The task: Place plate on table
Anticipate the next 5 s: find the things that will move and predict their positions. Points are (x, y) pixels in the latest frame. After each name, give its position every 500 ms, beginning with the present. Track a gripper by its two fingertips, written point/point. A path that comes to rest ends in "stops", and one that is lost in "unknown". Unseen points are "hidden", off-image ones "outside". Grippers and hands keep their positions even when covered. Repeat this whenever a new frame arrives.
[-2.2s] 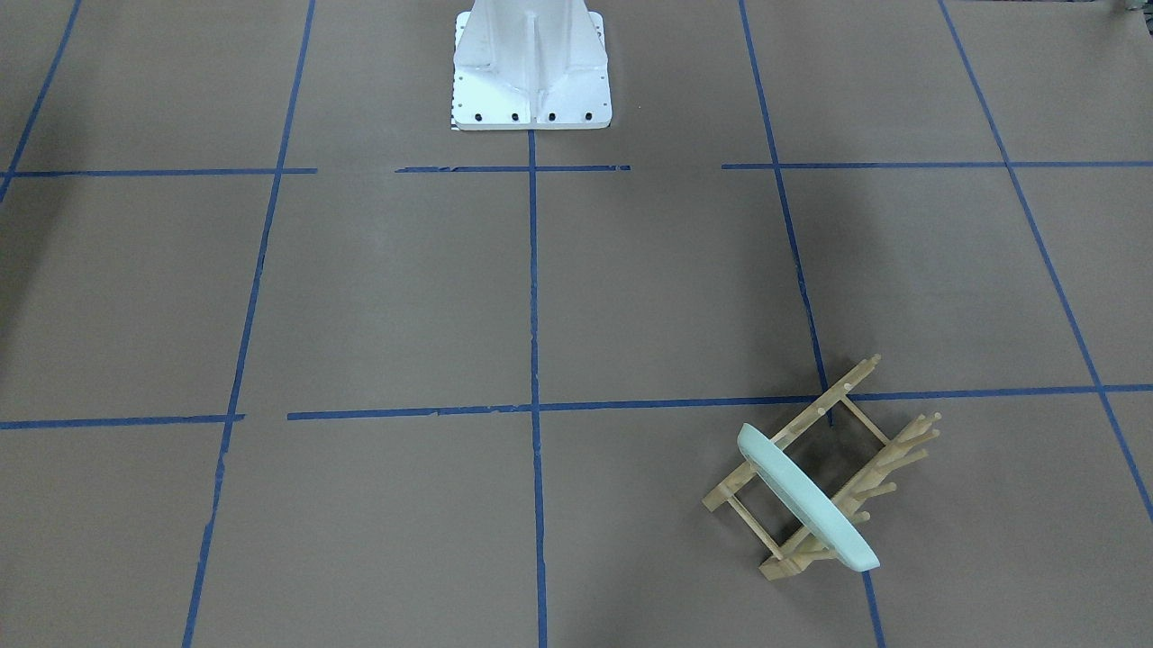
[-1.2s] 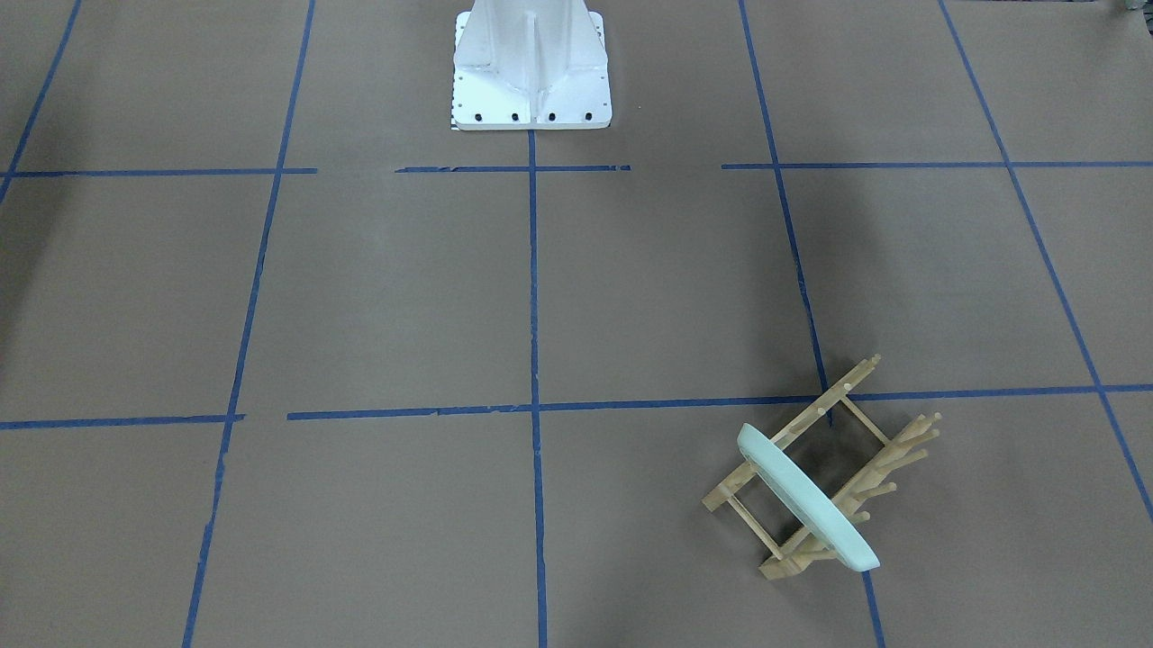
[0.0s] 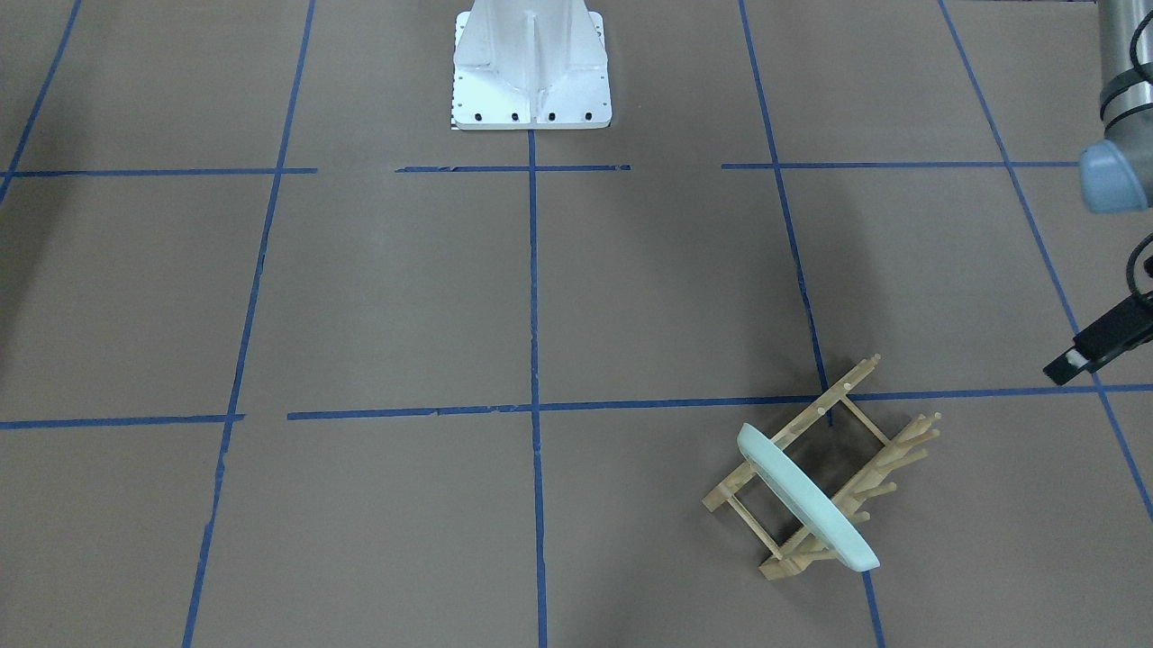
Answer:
pale green plate: (807, 497) (807, 497) (807, 497) (807, 497) (807, 497) (796, 467) (772, 422) (714, 346) (657, 269) (649, 247) (651, 236)
robot's left gripper: (1064, 376)/(1037, 388) (936, 448)/(931, 468) (862, 472)/(860, 496) (840, 496)/(836, 520) (828, 517)/(824, 534) (821, 506)/(821, 506) (773, 403)/(773, 404) (620, 314)/(619, 315) (599, 279)/(598, 280) (609, 267)/(608, 269) (637, 265)/(613, 287)

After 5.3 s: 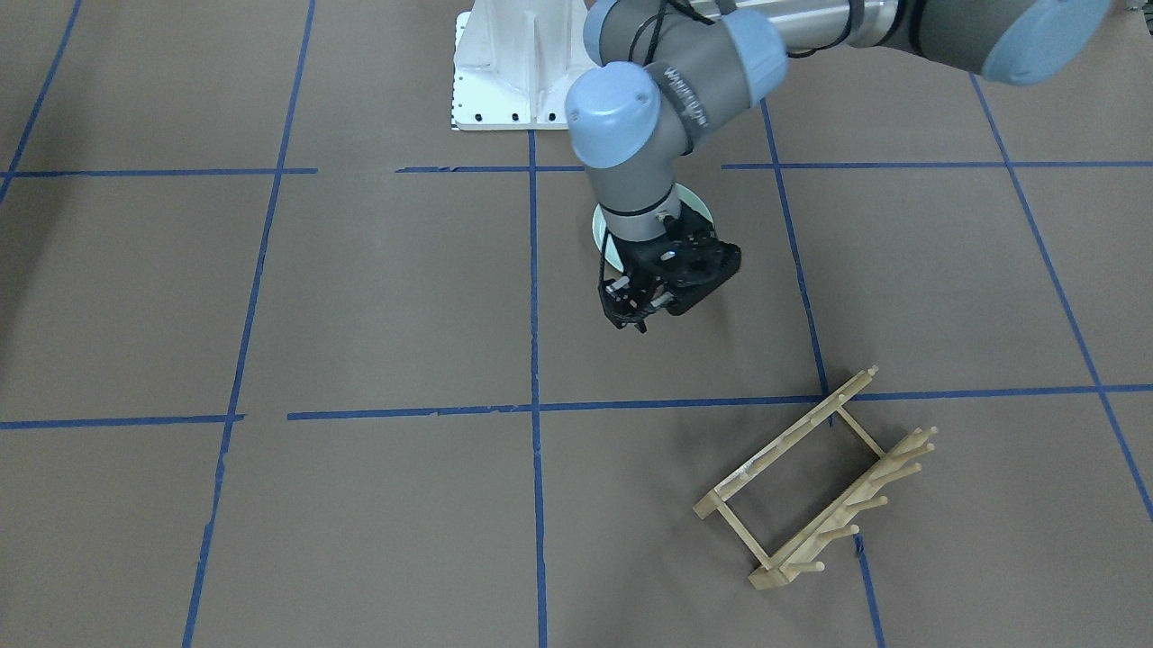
robot's left gripper: (704, 286)/(648, 327) (978, 325)/(894, 348) outside outside outside outside outside stops

